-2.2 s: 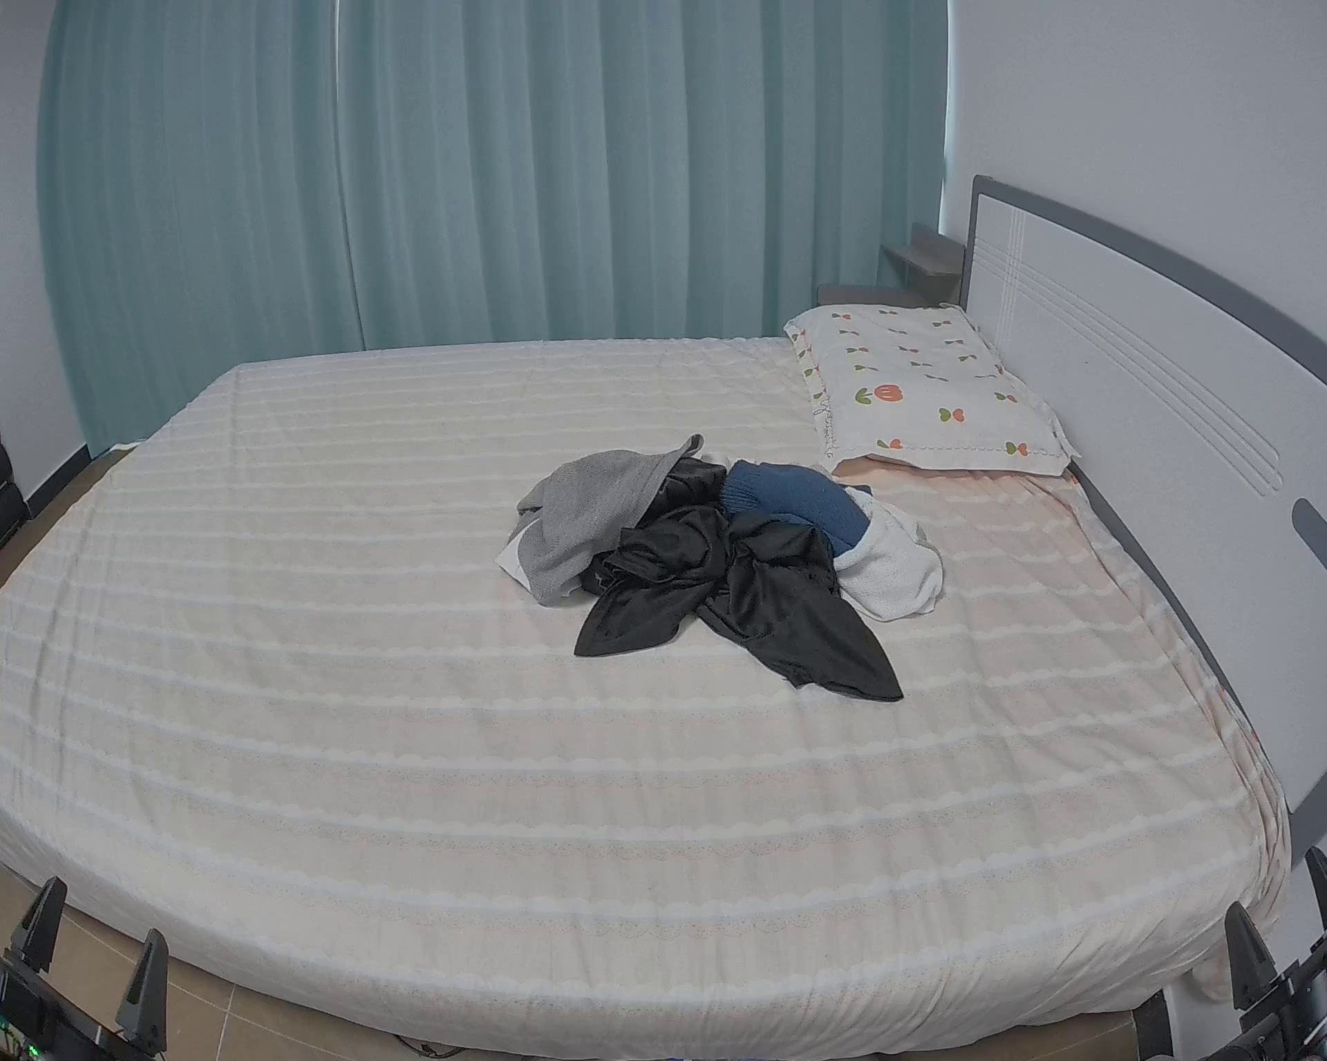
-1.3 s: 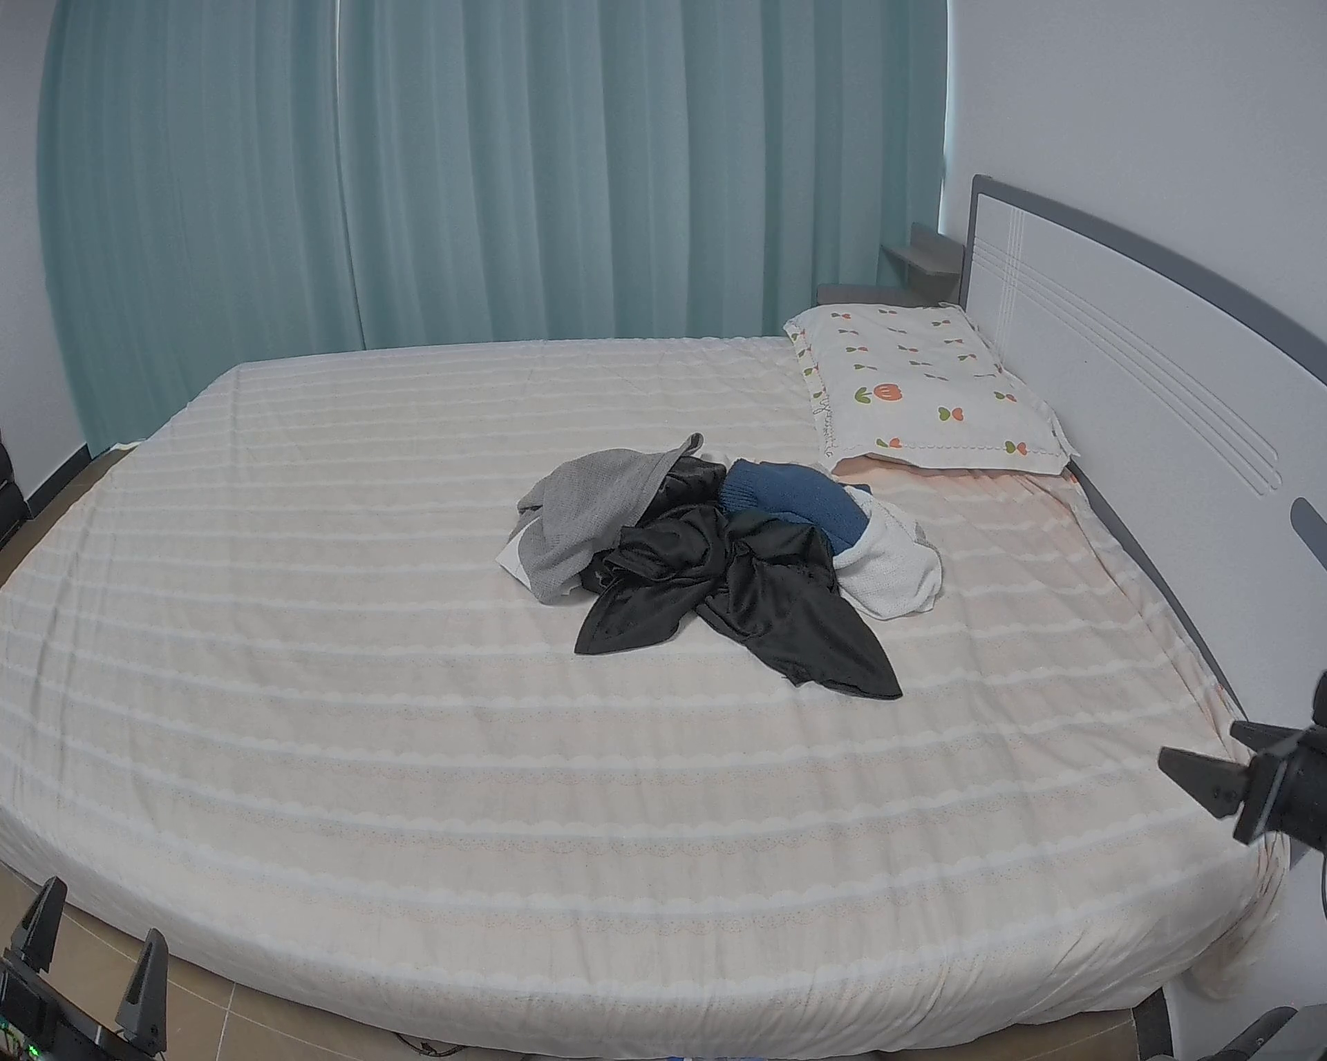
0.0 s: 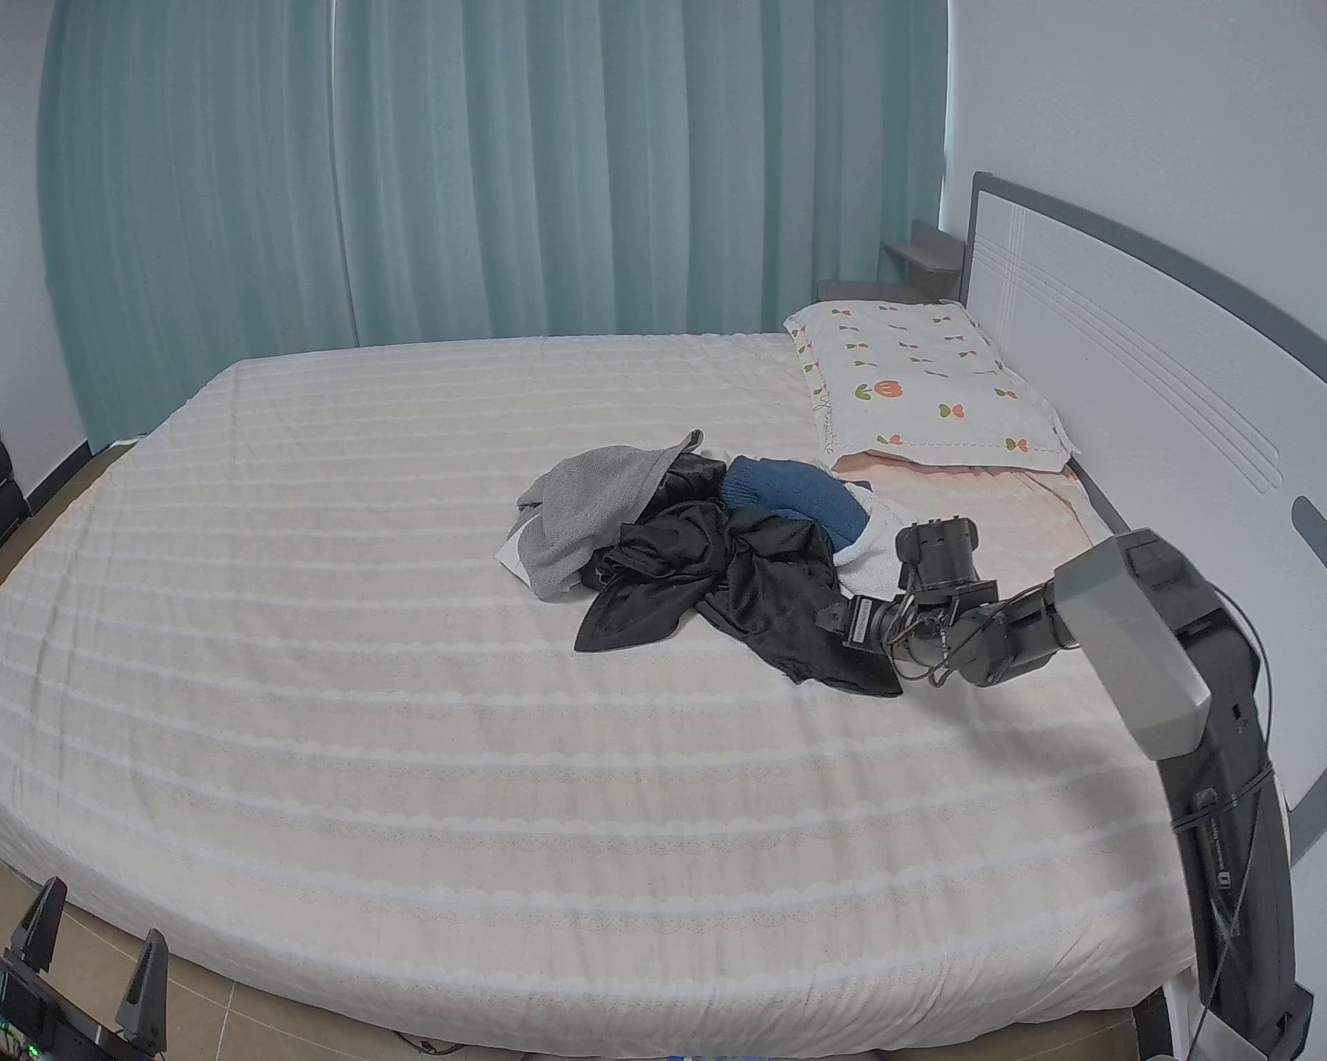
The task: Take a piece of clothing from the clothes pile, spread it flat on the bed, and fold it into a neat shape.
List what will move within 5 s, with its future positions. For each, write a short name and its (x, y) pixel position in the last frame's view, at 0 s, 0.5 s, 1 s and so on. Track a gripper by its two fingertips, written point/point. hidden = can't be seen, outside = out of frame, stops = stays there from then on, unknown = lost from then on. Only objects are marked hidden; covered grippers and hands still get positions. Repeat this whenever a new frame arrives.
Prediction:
black T-shirt: (734, 593) (732, 591) (737, 593) (756, 606) (785, 626) (832, 621) (849, 616) (858, 608) (873, 594) (884, 587) (885, 600)
robot's left gripper: (64, 883)/(158, 934) (64, 883)/(158, 934) (64, 883)/(158, 934) (64, 883)/(158, 934) (67, 882)/(163, 939) (17, 818)/(96, 873) (129, 704)/(219, 753) (392, 699)/(498, 726) (583, 720)/(684, 744) (615, 702)/(705, 719) (646, 677)/(651, 677)
robot's right gripper: (819, 615)/(892, 633) (834, 645)/(841, 647) (851, 640)/(856, 642) (874, 625)/(879, 628) (925, 603)/(929, 606) (961, 499)/(965, 503) (965, 463)/(969, 468) (970, 429)/(974, 434) (971, 384)/(976, 389) (975, 362)/(979, 369) (990, 387)/(994, 393)

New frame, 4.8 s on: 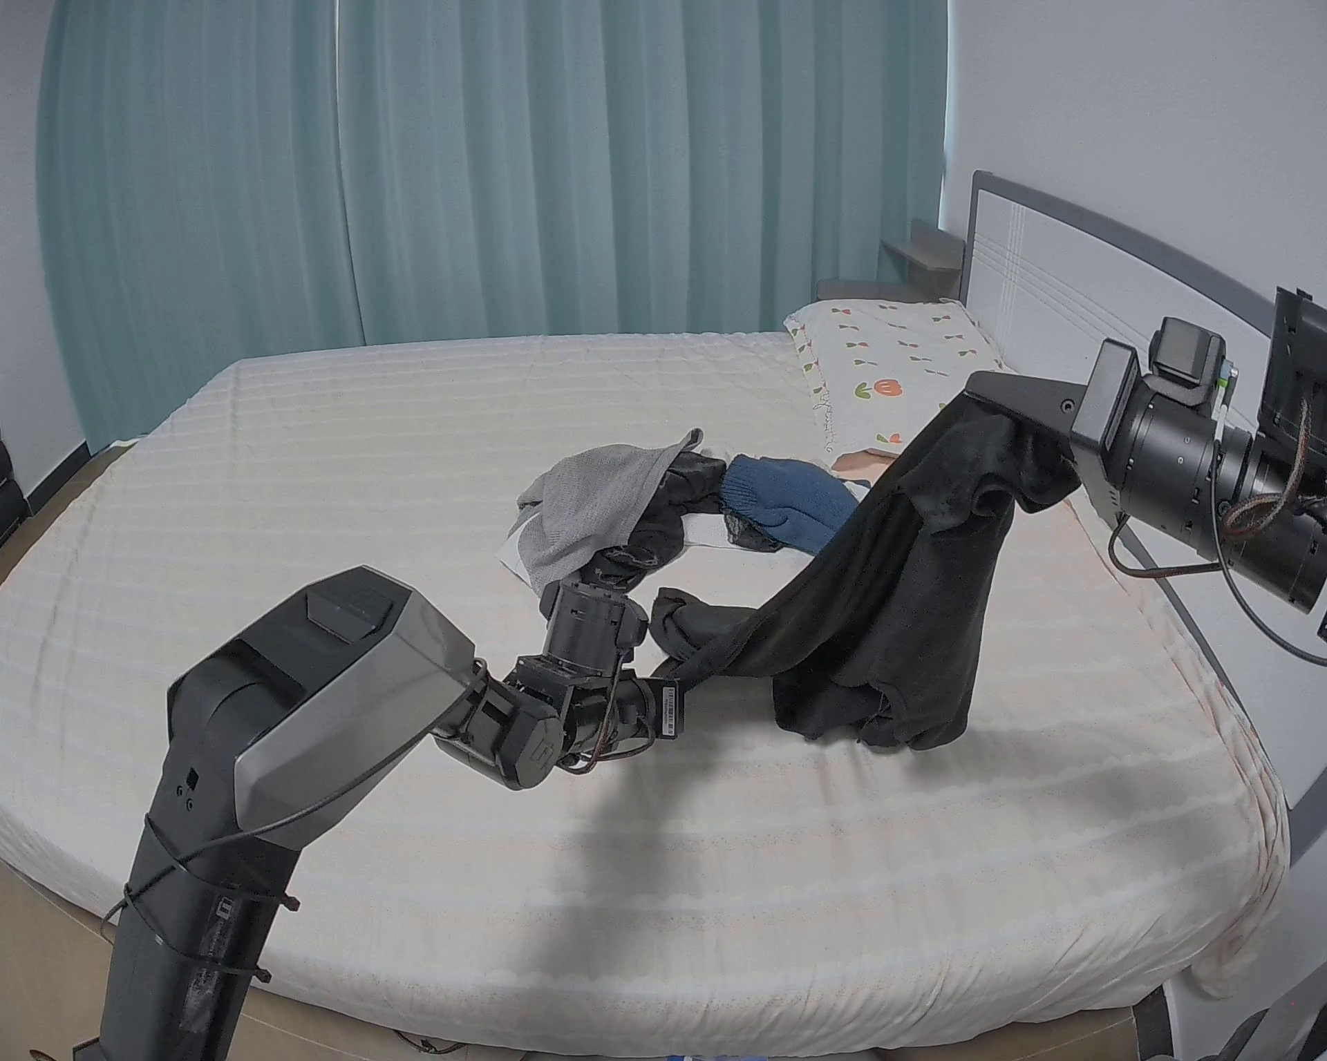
black T-shirt: (885, 589) (885, 618) (830, 629) (779, 700) (751, 720) (741, 711) (740, 706) (744, 700) (744, 698) (747, 696) (763, 693)
robot's left gripper: (651, 692)/(663, 692) (621, 627)/(627, 626) (518, 549)/(524, 546) (515, 641)/(521, 637) (503, 658)/(508, 654) (500, 673)/(506, 669) (508, 676)/(513, 672) (499, 669)/(504, 665) (476, 638)/(480, 633) (468, 630)/(472, 625) (460, 623)/(465, 618)
robot's right gripper: (983, 371)/(987, 377) (989, 417)/(993, 422) (1000, 387)/(1003, 393) (941, 580)/(945, 585) (925, 609)/(929, 614) (920, 615)/(924, 620) (932, 596)/(936, 601) (934, 591)/(938, 596) (937, 588)/(941, 593) (950, 565)/(955, 571) (956, 541)/(961, 546)

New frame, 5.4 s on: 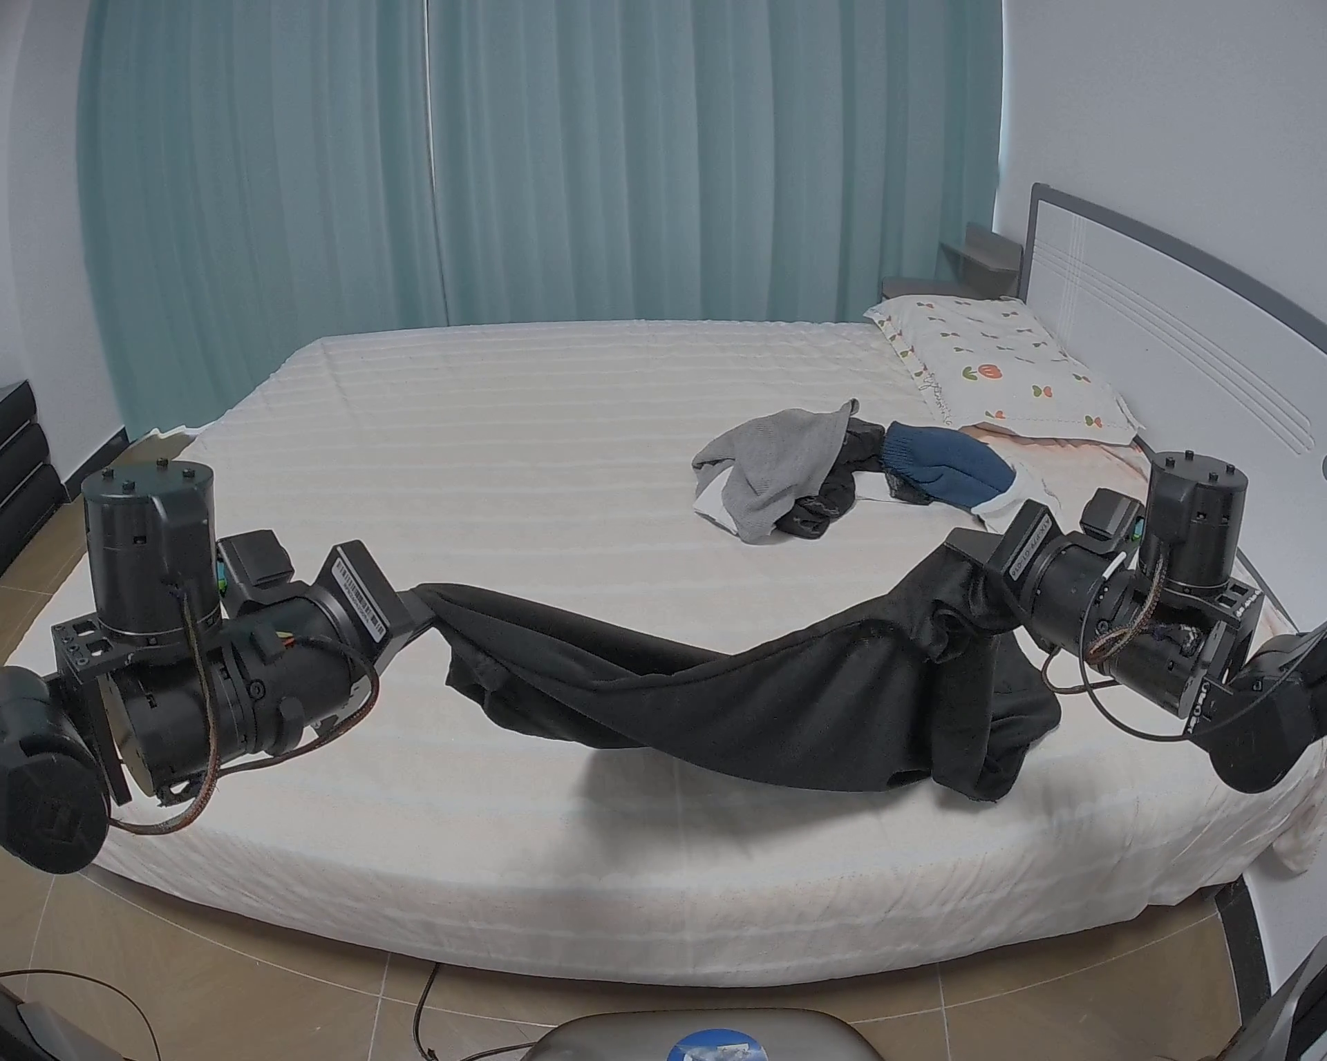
black T-shirt: (775, 690) (770, 686) (763, 680) (756, 681) (761, 703) (716, 647) (707, 603) (724, 593) (709, 673) (709, 740) (709, 763)
robot's left gripper: (442, 605)/(447, 600) (428, 589)/(432, 583) (398, 569)/(402, 564) (379, 566)/(382, 560) (369, 628)/(373, 622) (299, 590)/(303, 585) (304, 379)/(308, 371) (422, 404)/(427, 398) (485, 475)/(488, 470) (505, 531)/(509, 527) (515, 556)/(519, 552)
robot's right gripper: (957, 527)/(962, 532) (951, 525)/(955, 530) (948, 490)/(952, 496) (971, 485)/(976, 491) (1004, 531)/(1008, 537) (1106, 442)/(1108, 450) (1160, 133)/(1163, 142) (995, 235)/(999, 242) (938, 378)/(942, 383) (911, 459)/(915, 463) (908, 485)/(912, 490)

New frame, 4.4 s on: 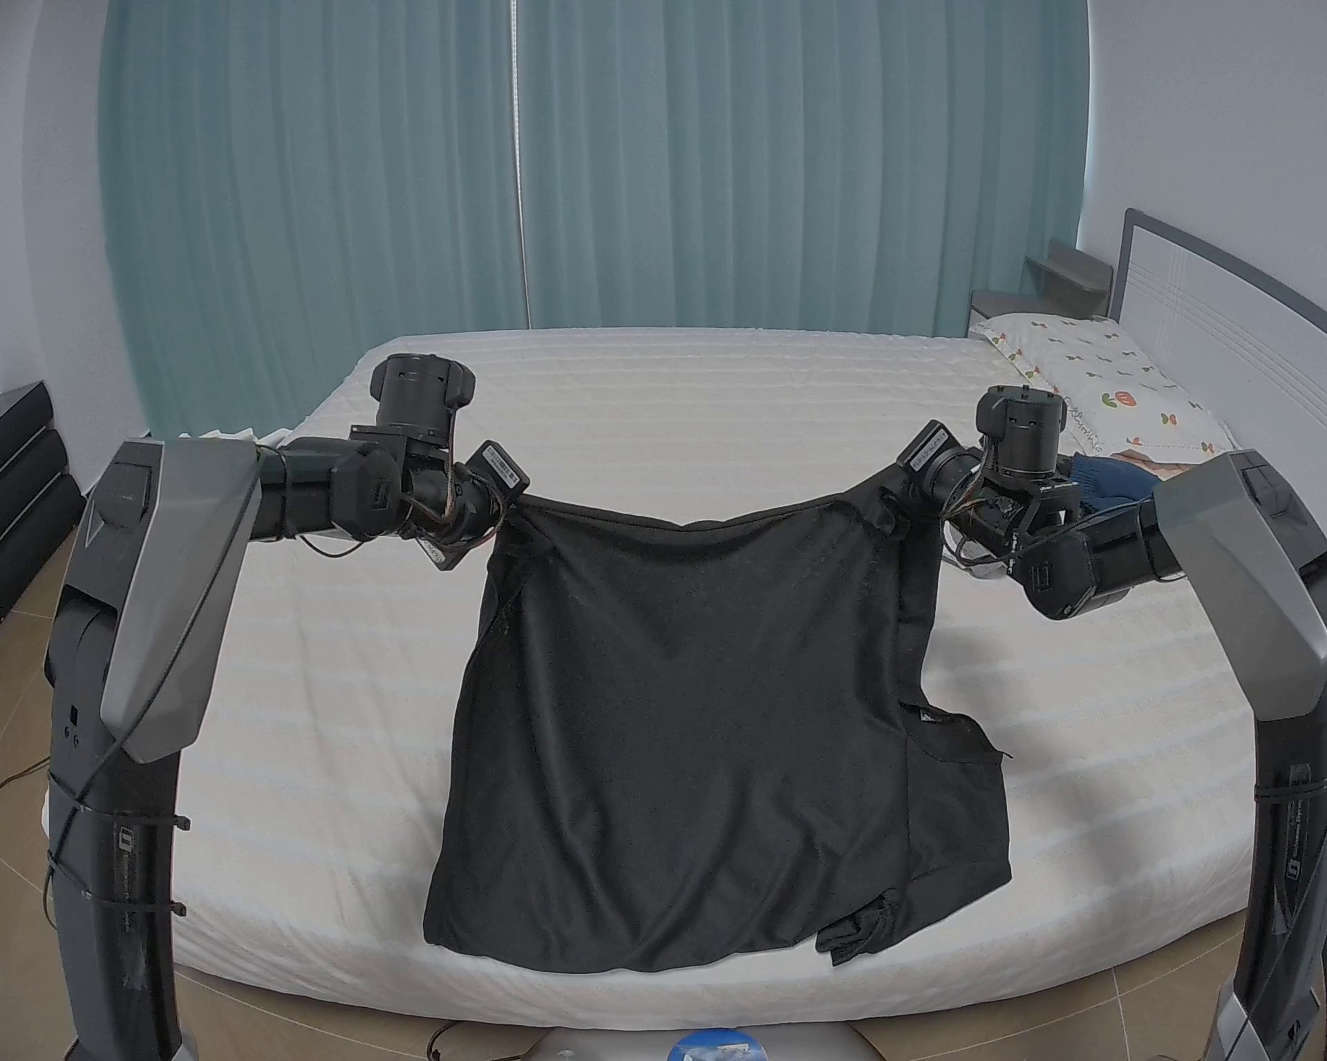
black T-shirt: (709, 736) (709, 759) (710, 781) (714, 796) stops
robot's left gripper: (507, 523)/(510, 520) (511, 553)/(515, 549) (525, 568)/(529, 564) (484, 618)/(547, 563) (483, 630)/(547, 577) (511, 629)/(578, 581) (515, 646)/(581, 601) (527, 620)/(533, 616) (477, 600)/(481, 597) (510, 638)/(575, 592) (554, 636)/(560, 632)
robot's right gripper: (913, 453)/(917, 457) (909, 480)/(913, 484) (902, 492)/(909, 500) (901, 523)/(957, 573) (948, 562)/(994, 619) (960, 621)/(1003, 678) (942, 656)/(987, 712) stops

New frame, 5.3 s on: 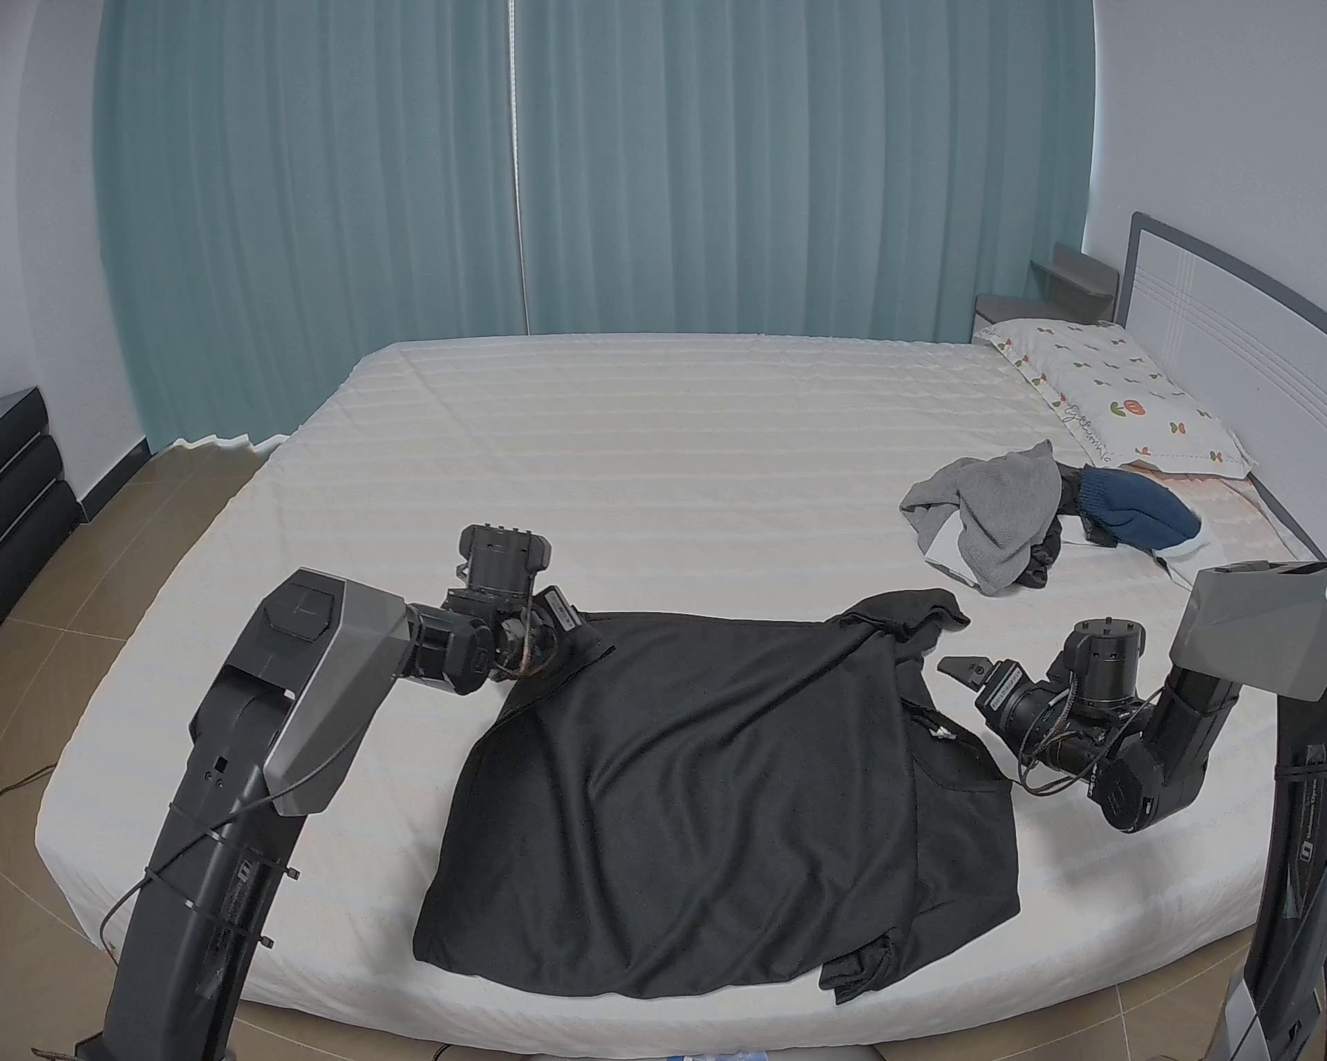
black T-shirt: (715, 798) (715, 798) (715, 798) (715, 798) (715, 798) (715, 797) (715, 794) (715, 792) (699, 774) (690, 767) (688, 767)
robot's left gripper: (536, 625)/(540, 623) (515, 612)/(519, 609) (505, 633)/(567, 592) (530, 643)/(600, 601) (529, 650)/(599, 610) (530, 661)/(601, 622) (563, 649)/(567, 647) (530, 632)/(534, 630) (467, 611)/(471, 608) (442, 605)/(446, 602) (423, 616)/(489, 576)

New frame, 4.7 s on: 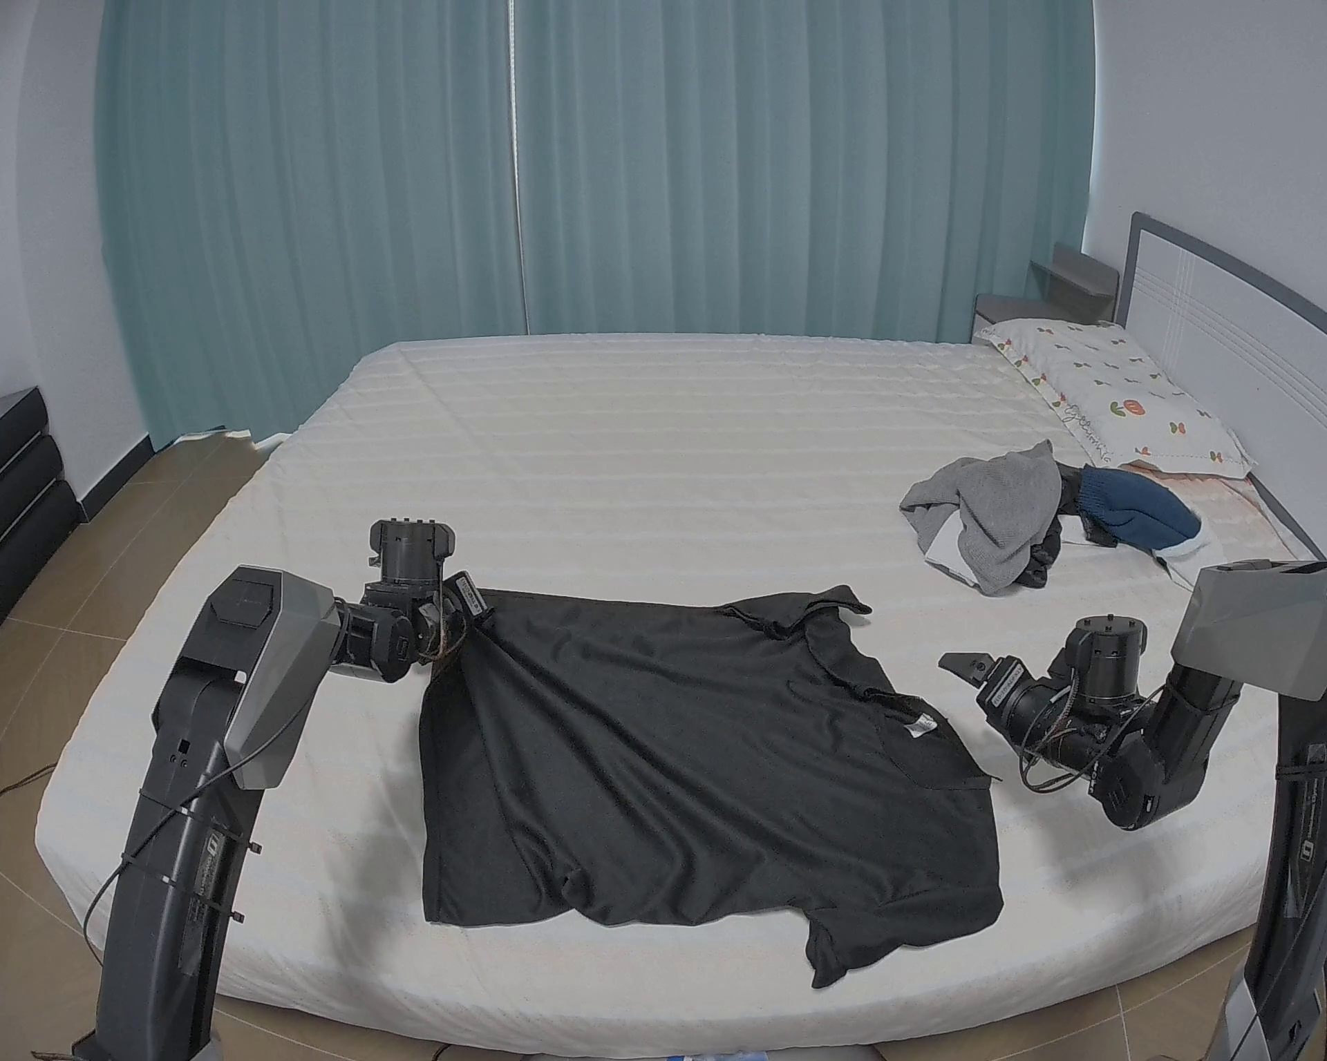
black T-shirt: (688, 767) (688, 767) (688, 764) (688, 754) (688, 716) (688, 712) (684, 711) (679, 709) (676, 709) (668, 690) (662, 685)
robot's left gripper: (434, 614)/(470, 594) (418, 626)/(485, 582) (393, 701)/(468, 648) (387, 808)/(459, 746) (419, 846)/(491, 793) (452, 837)/(487, 812) (408, 824)/(412, 820) (367, 780)/(371, 776) (355, 768)/(359, 764) (338, 751)/(341, 747) (331, 731)/(334, 727)
robot's right gripper: (947, 652)/(991, 709) (952, 643)/(996, 701) (965, 670)/(1013, 726) (945, 760)/(1000, 807) (936, 776)/(989, 822) (933, 781)/(988, 826) (876, 836)/(942, 869) (899, 810)/(968, 847) (938, 787)/(962, 803) (945, 682)/(949, 685) (899, 640)/(904, 645)

